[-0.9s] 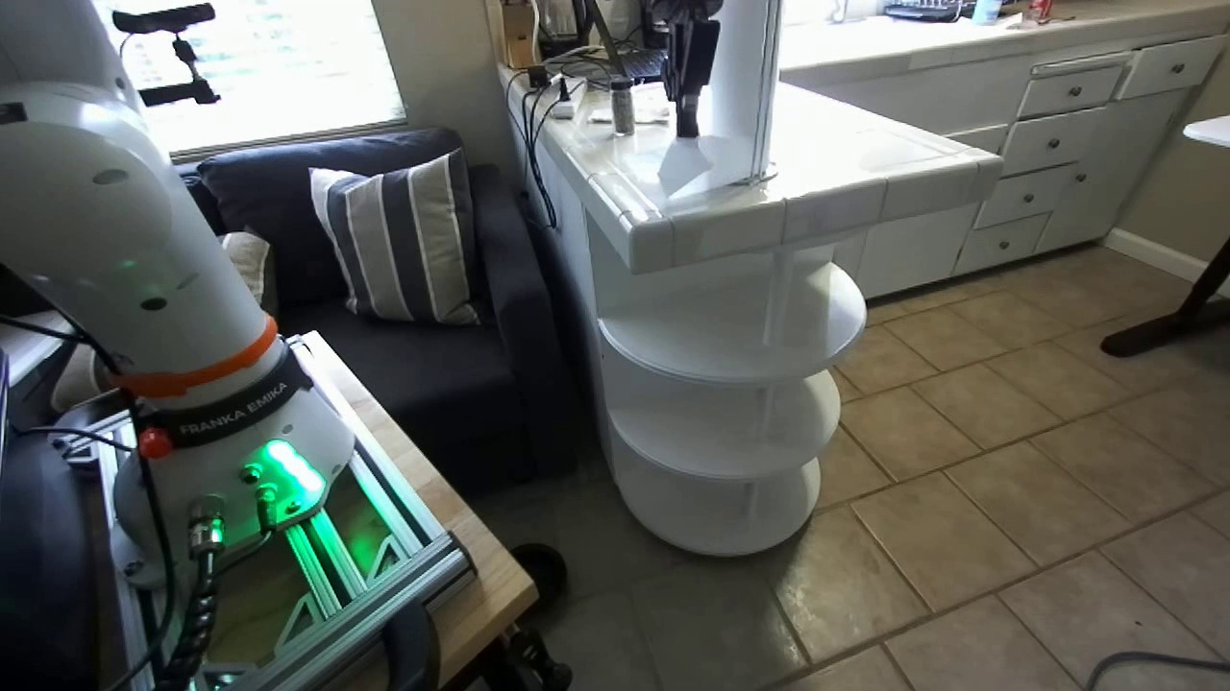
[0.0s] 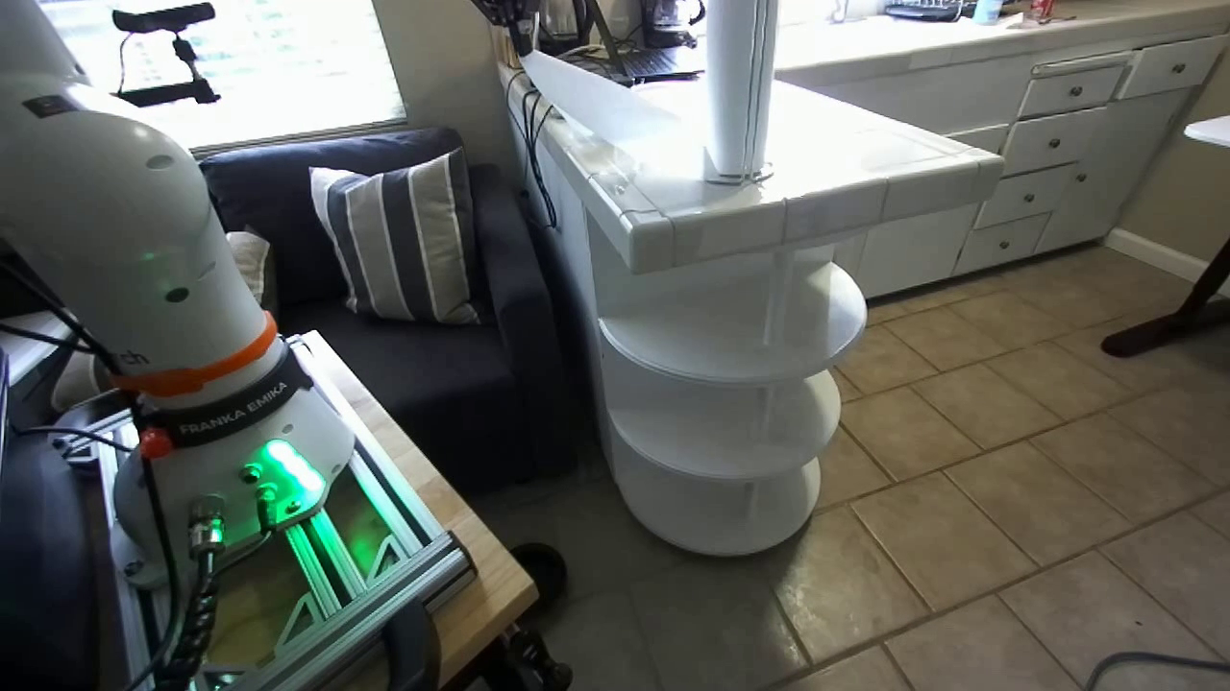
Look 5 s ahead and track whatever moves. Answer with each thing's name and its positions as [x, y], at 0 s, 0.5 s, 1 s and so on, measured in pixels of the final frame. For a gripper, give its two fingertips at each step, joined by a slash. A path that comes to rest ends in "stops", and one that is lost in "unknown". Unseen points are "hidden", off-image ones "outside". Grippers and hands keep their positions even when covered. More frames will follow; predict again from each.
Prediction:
white paper towel sheet: [613, 115] [599, 92] [567, 67] [623, 33] [641, 25] [656, 20] [676, 16] [687, 16] [688, 23] [694, 51] [690, 81]
gripper: [529, 53]/[528, 53] [533, 16]/[533, 16] outside outside outside outside outside outside outside outside [674, 4]/[654, 3]

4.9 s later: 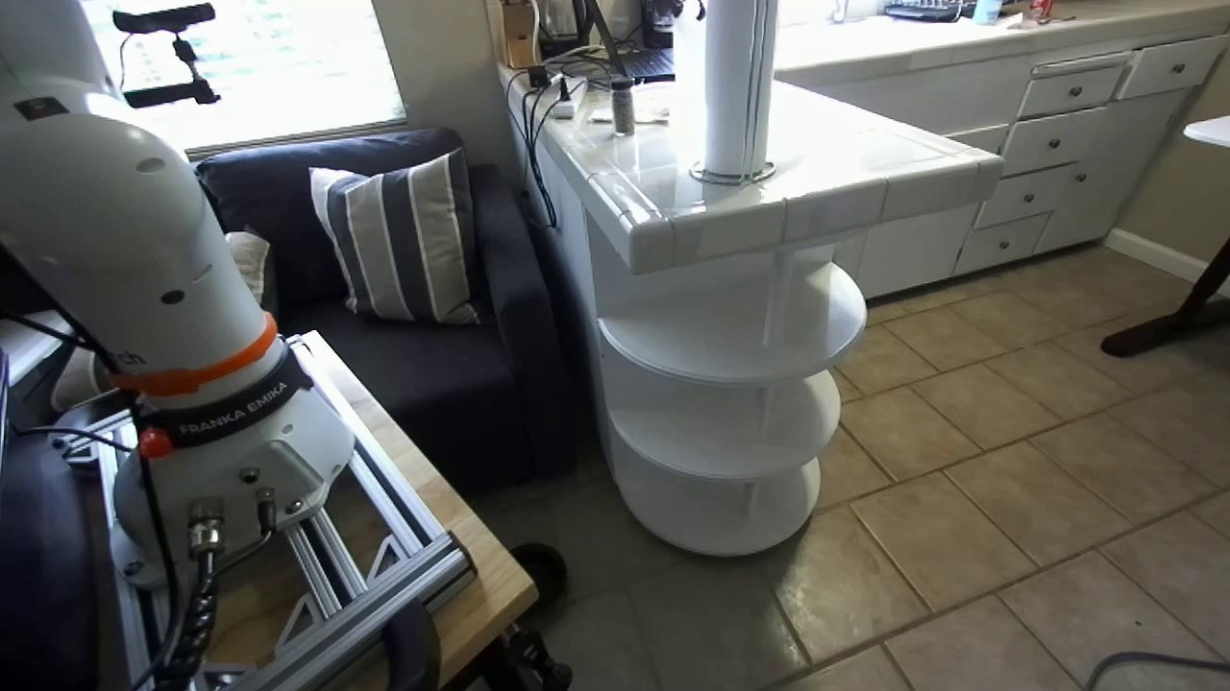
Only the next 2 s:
white paper towel sheet: [694, 83] [679, 77] [666, 89] [659, 113] [659, 115]
gripper: [680, 8]/[666, 8] outside outside outside outside

